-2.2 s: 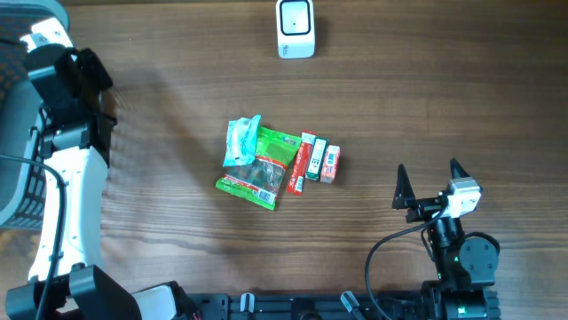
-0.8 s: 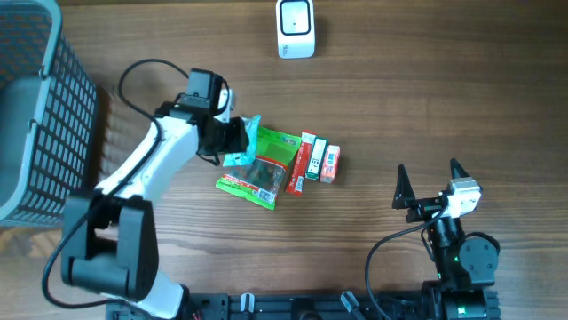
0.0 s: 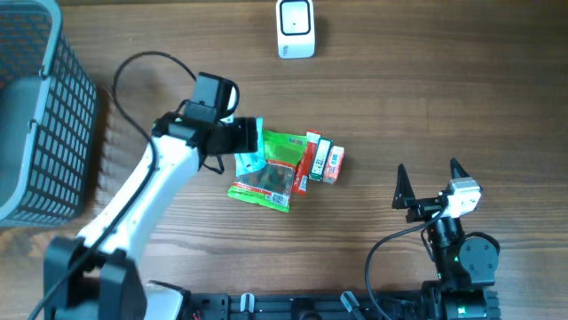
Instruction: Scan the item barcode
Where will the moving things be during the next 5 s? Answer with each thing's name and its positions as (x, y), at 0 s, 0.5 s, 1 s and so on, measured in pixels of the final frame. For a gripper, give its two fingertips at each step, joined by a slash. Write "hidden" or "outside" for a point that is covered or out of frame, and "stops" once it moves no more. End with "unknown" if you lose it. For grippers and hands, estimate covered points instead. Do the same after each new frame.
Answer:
light teal packet: (249, 147) (249, 147) (249, 147) hidden (247, 148) (240, 148) (233, 149) (209, 147) stops
robot's left gripper: (222, 139)/(255, 137) (241, 152)/(259, 150) (257, 159)/(271, 158) (255, 163)/(255, 163) (210, 149)/(233, 150) (215, 157)/(254, 146) (220, 157)/(235, 155) (183, 134)/(208, 134) (204, 161)/(208, 160) (193, 166)/(216, 157) (211, 158)/(211, 158)

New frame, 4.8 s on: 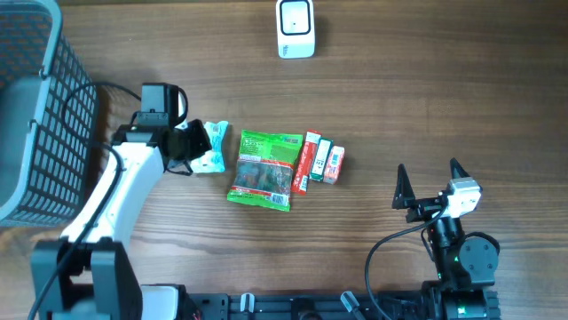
light teal packet: (209, 147) (213, 148) (204, 158) (204, 158) (205, 157) (205, 155) (207, 154) (210, 153) (210, 152) (210, 153) (207, 142)
robot's left gripper: (201, 145)/(201, 145) (216, 161)/(233, 154) (190, 151)/(219, 140) (167, 170)/(201, 146) (183, 172)/(211, 147) (185, 176)/(209, 158) (172, 153)/(201, 150) (193, 174)/(216, 170) (191, 165)/(216, 158) (196, 166)/(215, 154) (209, 165)/(211, 164)

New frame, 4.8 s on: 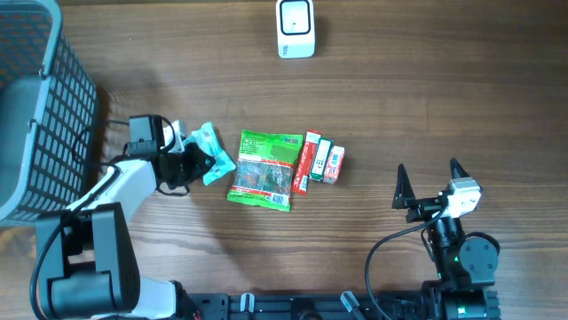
light teal packet: (209, 153) (204, 125) (251, 147) (273, 150) (278, 140) (281, 137) (281, 139) (281, 139) (283, 132) (280, 140) (278, 147)
robot's left gripper: (207, 167)/(213, 164) (205, 139)/(205, 139) (259, 163)/(259, 164) (268, 163)/(268, 164) (276, 150)/(276, 151) (280, 152)/(280, 152) (281, 155)/(281, 155) (280, 155)/(280, 155) (273, 143)/(281, 146) (259, 124)/(265, 126) (249, 132)/(255, 133)
robot's right gripper: (401, 166)/(449, 160) (401, 166)/(449, 159) (401, 166)/(448, 160) (396, 167)/(443, 158) (375, 176)/(415, 147) (345, 159)/(349, 152) (297, 165)/(303, 154) (281, 153)/(284, 150) (283, 147)/(286, 144) (286, 150)/(289, 146) (281, 164)/(283, 160)

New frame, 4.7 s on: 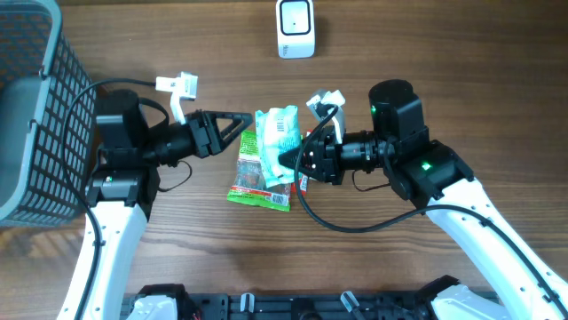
light teal packet: (278, 146) (278, 148) (278, 151) (275, 159) (272, 167) (270, 167) (261, 154) (240, 122) (251, 102) (252, 98) (279, 106)
robot's left gripper: (241, 118)/(250, 119) (253, 135)/(256, 139) (259, 143)/(259, 150) (264, 142)/(265, 151) (264, 143)/(265, 151) (271, 151)/(271, 156) (256, 134)/(256, 134) (224, 98)/(224, 98) (236, 85)/(236, 85) (243, 83)/(243, 83) (239, 82)/(241, 77)
robot's right gripper: (281, 160)/(284, 156) (280, 165)/(282, 161) (280, 165)/(282, 161) (277, 178)/(279, 175) (275, 182)/(276, 179) (275, 185)/(276, 181) (279, 179)/(282, 166) (278, 146)/(285, 140) (254, 125)/(262, 121) (253, 104)/(261, 102) (256, 110)/(260, 108)

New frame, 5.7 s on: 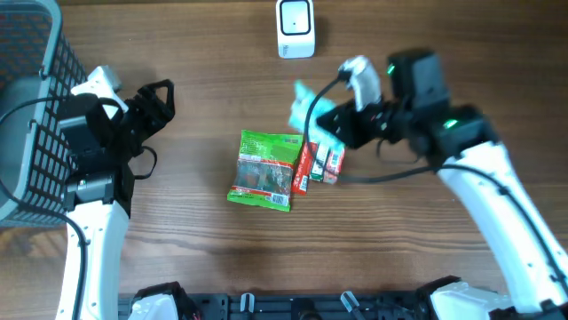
light teal packet: (317, 116) (314, 84) (312, 51) (308, 25) (306, 19) (309, 24) hidden (456, 94) (466, 131) (462, 138) (455, 135)
robot's left gripper: (147, 101)/(169, 85) (130, 134)/(165, 109) stops
robot's right gripper: (320, 120)/(325, 117) (355, 61)/(363, 57) (325, 57)/(329, 50) (314, 10)/(314, 3) (307, 16)/(307, 10) (308, 29)/(309, 22) (319, 31)/(322, 24) (434, 82)/(443, 79) (444, 127)/(488, 130) (411, 95)/(446, 102) (330, 145)/(358, 147)

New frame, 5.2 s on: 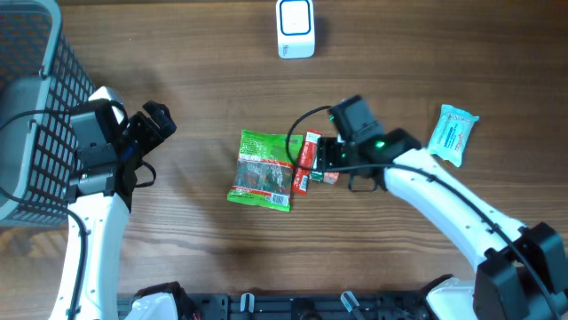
small pink-red tissue pack: (334, 164) (334, 164) (334, 164) (350, 155) hidden hidden hidden hidden (361, 148) stops
robot's right gripper: (319, 155)/(347, 156) (320, 157)/(348, 161) (331, 158)/(343, 160) (351, 146)/(358, 147) (377, 146)/(385, 147) (385, 142)/(394, 142) (349, 143)/(368, 141) (347, 139)/(374, 136) (373, 133)/(392, 136) (362, 141)/(384, 142) (367, 145)/(376, 146)

